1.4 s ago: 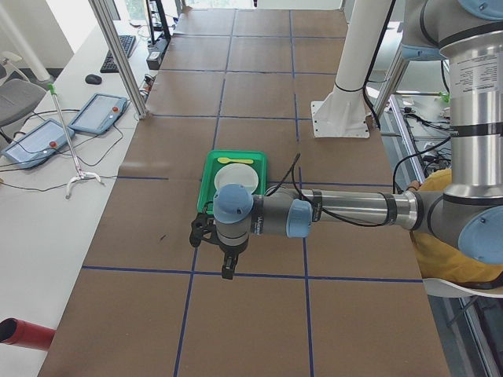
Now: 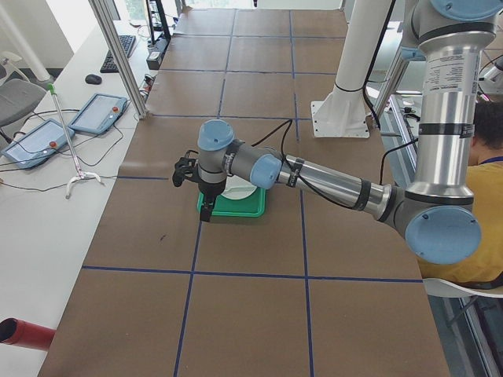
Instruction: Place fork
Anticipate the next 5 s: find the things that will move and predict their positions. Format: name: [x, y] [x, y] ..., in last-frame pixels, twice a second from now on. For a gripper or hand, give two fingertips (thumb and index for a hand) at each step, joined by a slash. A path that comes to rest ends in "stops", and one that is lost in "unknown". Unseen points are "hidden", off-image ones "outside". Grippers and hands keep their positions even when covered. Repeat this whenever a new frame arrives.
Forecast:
pale green plastic fork: [237, 188] [237, 188] [237, 188] [237, 188] [237, 188] [237, 188] [237, 188] [237, 186] [232, 192] [226, 198] [226, 202]
black robot gripper: [204, 221]/[205, 218] [218, 208]/[219, 205] [233, 194]/[233, 191] [238, 192]/[238, 189] [240, 193]/[240, 190] [243, 195]/[243, 192] [243, 191]/[243, 190] [243, 187]/[243, 186] [238, 193]/[238, 192] [233, 199]/[233, 198] [231, 204]/[231, 202]
human hand on the right: outside outside [435, 163]/[435, 158] [436, 168]/[436, 163] [438, 174]/[438, 169] [440, 181]/[439, 176] [439, 182]/[439, 177] [438, 184]/[438, 178] [440, 186]/[440, 181] [442, 188]/[442, 183] [438, 187]/[438, 182]
human hand on the left: outside outside [404, 163]/[400, 160] [402, 166]/[399, 163] [400, 170]/[397, 167] [398, 174]/[395, 171] [400, 177]/[396, 175] [406, 178]/[402, 176] outside outside [421, 182]/[417, 178]

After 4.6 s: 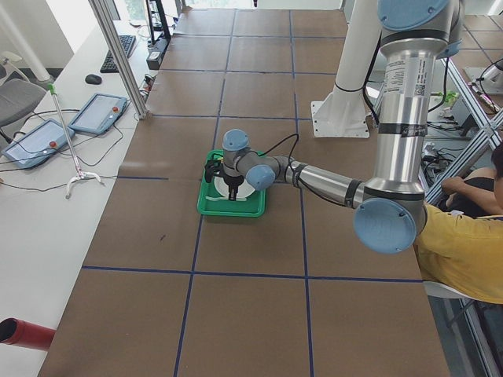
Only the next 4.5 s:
black robot gripper: [232, 200]/[232, 199] [231, 204]/[231, 203] [231, 206]/[231, 204] [232, 208]/[232, 205] [230, 216]/[230, 212] [227, 224]/[228, 220] [225, 234]/[226, 231] [221, 260]/[222, 256] [221, 273]/[221, 269] [224, 273]/[224, 269]
human hand on the left: outside [421, 182]/[417, 178] [422, 184]/[417, 180] [422, 185]/[417, 181] [418, 184]/[413, 181] [413, 182]/[408, 180] [409, 181]/[404, 179] stops

